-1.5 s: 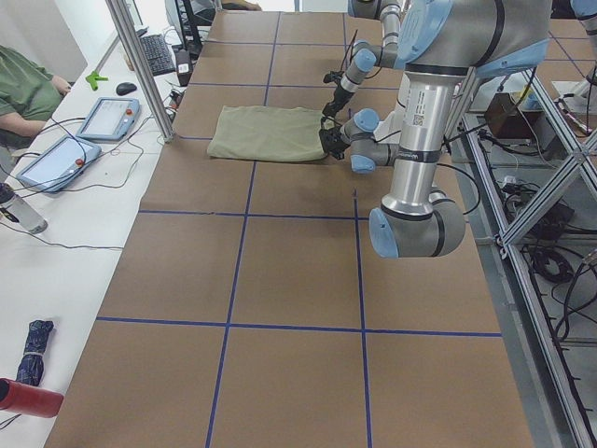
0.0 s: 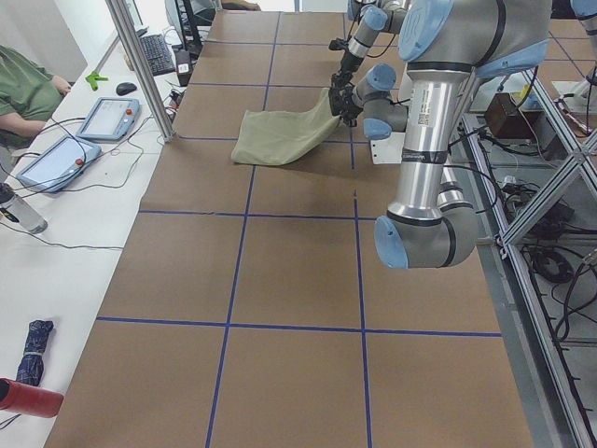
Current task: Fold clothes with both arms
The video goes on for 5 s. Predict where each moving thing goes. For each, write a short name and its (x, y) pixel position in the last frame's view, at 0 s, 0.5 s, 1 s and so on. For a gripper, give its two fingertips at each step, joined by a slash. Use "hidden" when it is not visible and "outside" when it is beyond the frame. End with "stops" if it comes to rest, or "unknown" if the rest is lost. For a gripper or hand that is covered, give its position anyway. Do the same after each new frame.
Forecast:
olive green shirt: (284, 134) (288, 138) (292, 141) (297, 145) (295, 144) stops
robot's left gripper: (340, 119)/(339, 118) (351, 104)/(350, 103) (330, 124)/(330, 123) (304, 132)/(304, 131) (281, 138)/(281, 137) (273, 149)/(273, 148) (272, 153)/(272, 148) (264, 155)/(267, 139) (256, 155)/(262, 138) stops
robot's right gripper: (331, 97)/(332, 97) (343, 84)/(344, 84) (325, 100)/(326, 100) (302, 108)/(303, 108) (292, 110)/(293, 110) (283, 117)/(284, 117) (278, 118)/(279, 118) (279, 119)/(287, 110) (291, 130)/(296, 119) (277, 132)/(282, 119) (253, 117)/(259, 103)

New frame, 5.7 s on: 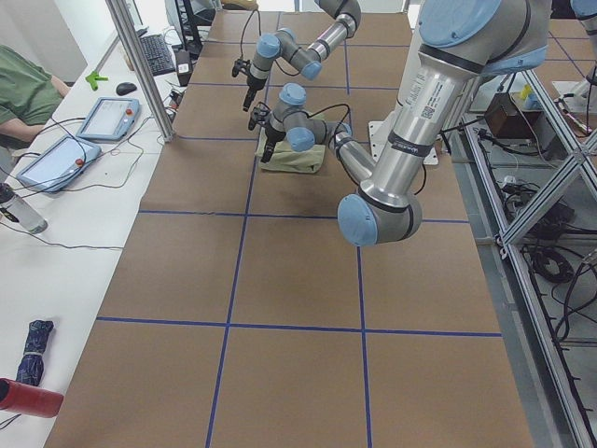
robot's left gripper: (263, 161)/(268, 144) (275, 166)/(280, 150) (276, 172)/(280, 157) (258, 175)/(263, 161) (235, 186)/(241, 173) (227, 178)/(236, 163) (204, 202)/(224, 188) (189, 265)/(215, 245) (240, 322)/(256, 290) (259, 331)/(271, 297) (257, 324)/(270, 291)
robot's right gripper: (245, 111)/(251, 99) (247, 111)/(252, 99) (247, 110)/(253, 98) (248, 110)/(253, 98) (248, 111)/(254, 98) (251, 98)/(255, 87) (260, 47)/(259, 34) (276, 4)/outside (299, 1)/outside (305, 3)/outside (306, 3)/outside

